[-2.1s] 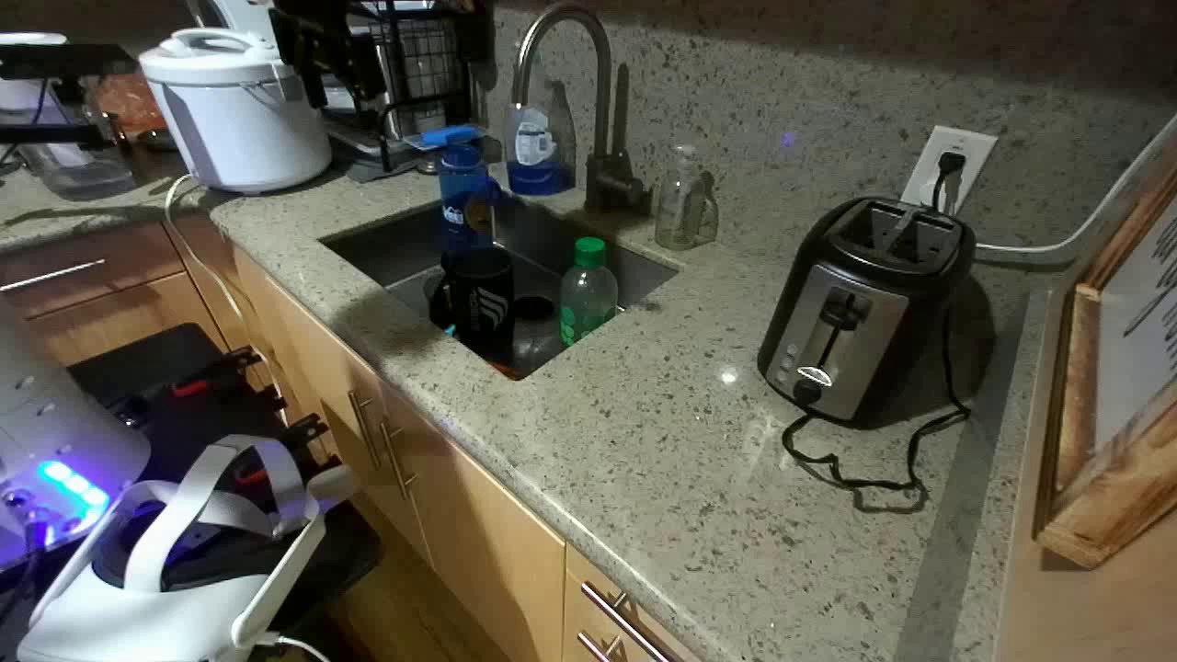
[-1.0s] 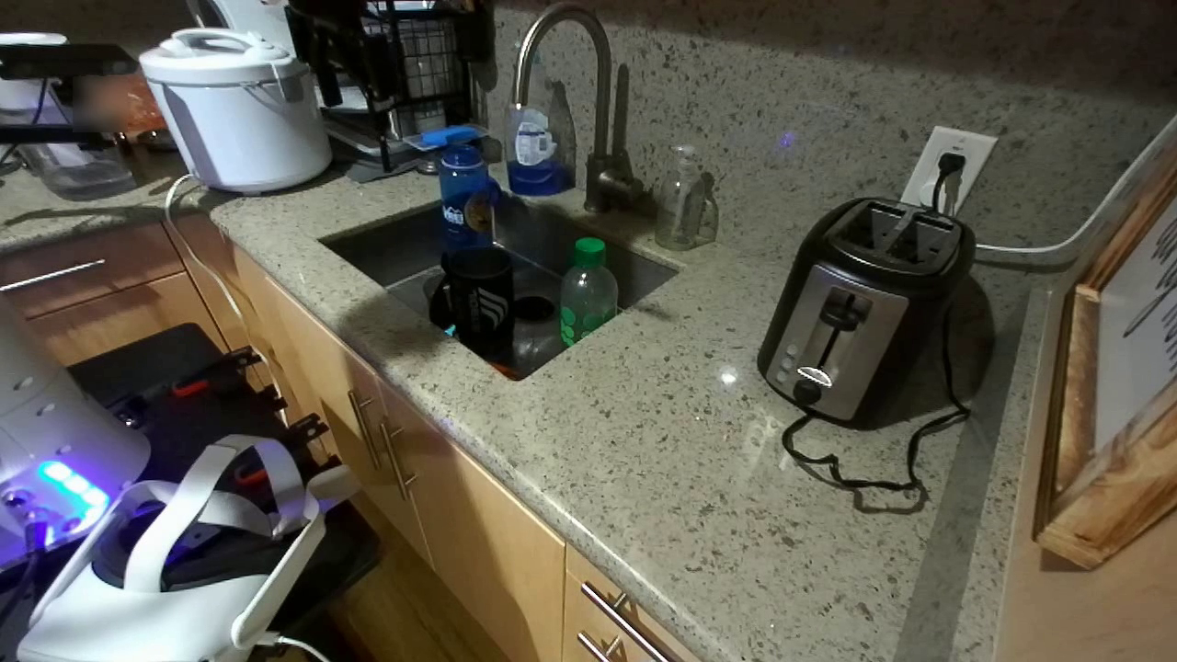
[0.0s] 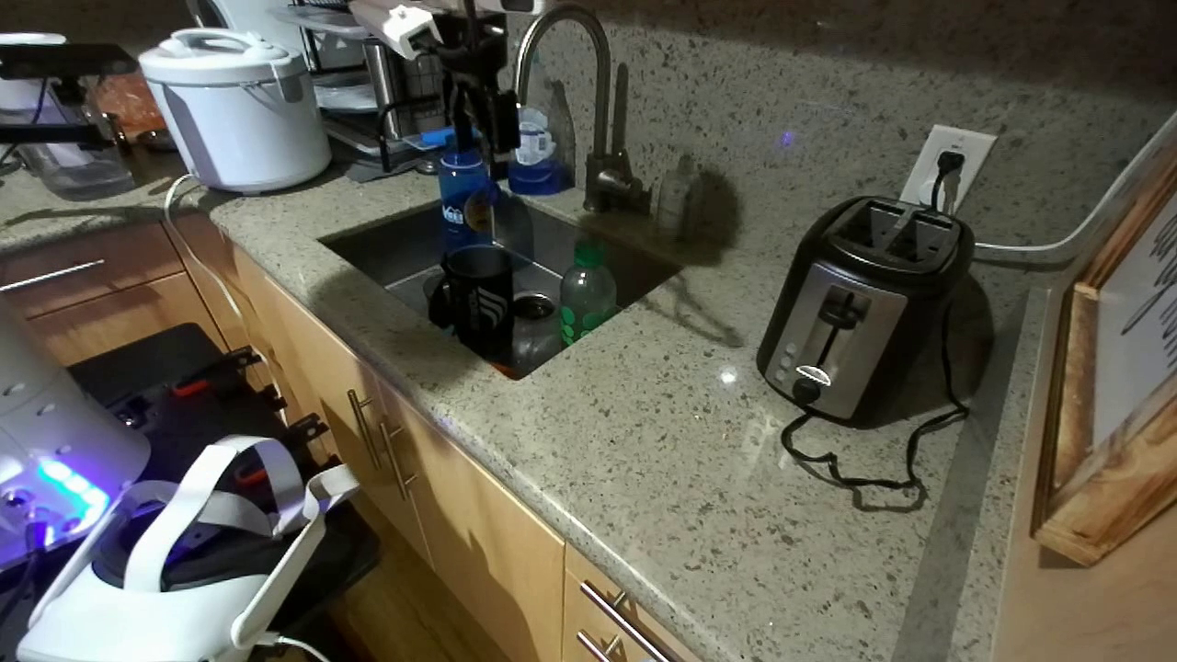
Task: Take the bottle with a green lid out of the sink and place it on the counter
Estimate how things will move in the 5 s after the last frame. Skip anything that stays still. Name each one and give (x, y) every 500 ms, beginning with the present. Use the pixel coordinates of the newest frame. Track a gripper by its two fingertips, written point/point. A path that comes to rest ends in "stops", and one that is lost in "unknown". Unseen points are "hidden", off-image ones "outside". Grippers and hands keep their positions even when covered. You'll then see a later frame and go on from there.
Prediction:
gripper: (499, 178)/(466, 152) (499, 175)/(467, 150) (504, 189)/(474, 161) (520, 215)/(491, 186) (545, 241)/(523, 210) (579, 242)/(558, 214) (587, 259)/(567, 236) (590, 273)/(570, 250) (601, 268)/(581, 244) stops

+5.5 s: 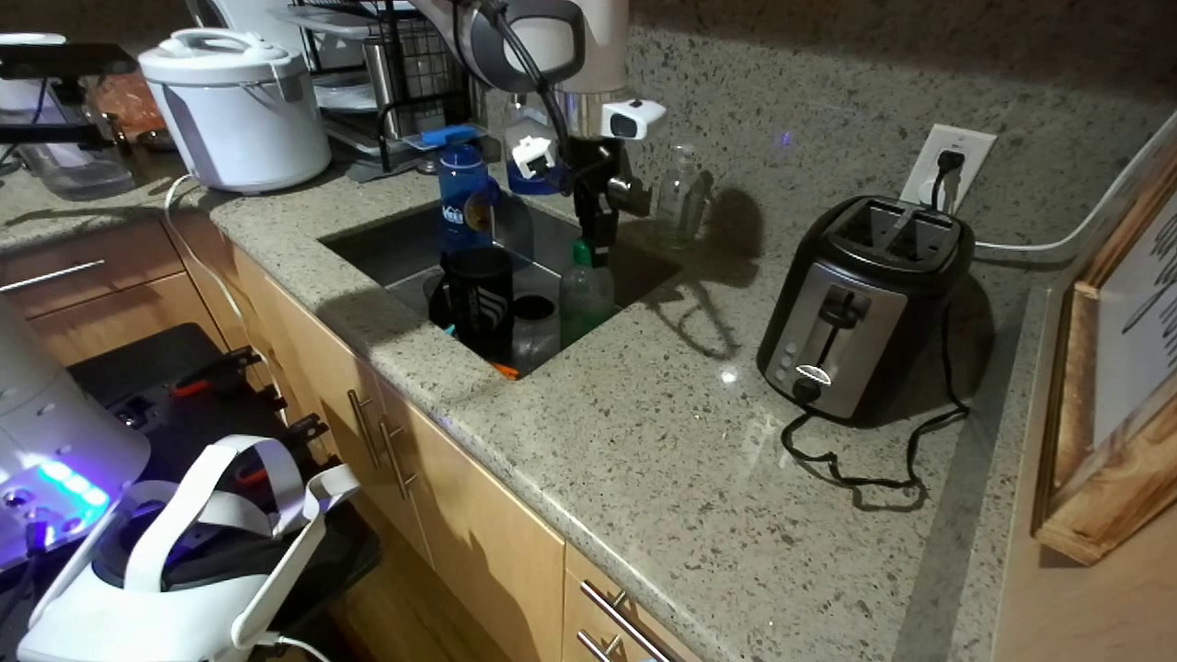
clear bottle with green lid: (587, 313) (589, 276) (592, 240) (598, 213) (610, 225) (608, 246) (608, 268) (621, 291) (637, 301) (661, 296) (683, 304)
gripper: (599, 266)/(591, 252) (602, 252)/(593, 238) (599, 186)/(588, 173) (609, 136)/(597, 123) (624, 151)/(613, 135) (620, 171)/(611, 154) (623, 192)/(616, 174) (641, 220)/(637, 197) (653, 239)/(652, 212) (685, 231)/(684, 204) (714, 234)/(712, 206)

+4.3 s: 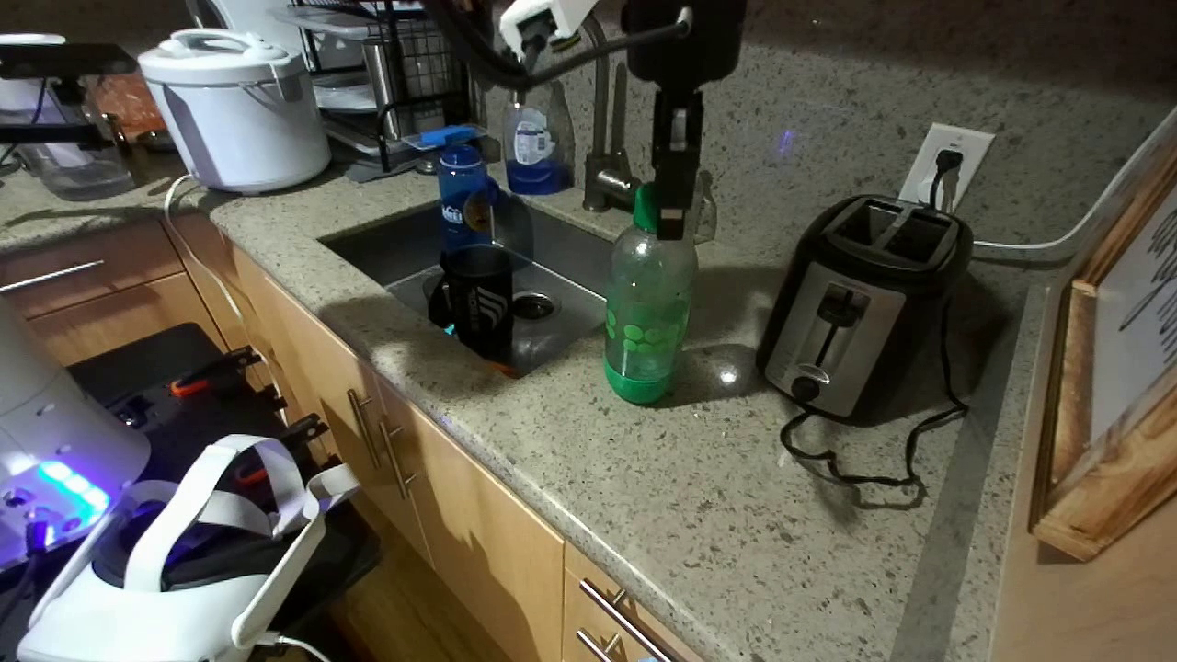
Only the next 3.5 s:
clear bottle with green lid: (649, 300) (680, 296) (689, 319) (696, 326) (699, 326) (699, 320) stops
gripper: (671, 238)/(670, 210) (709, 227)/(707, 199) (720, 257)/(719, 228) (732, 262)/(729, 234) (736, 262)/(733, 234) (740, 262)/(734, 215) (743, 253)/(735, 198) (753, 178)/(737, 127)

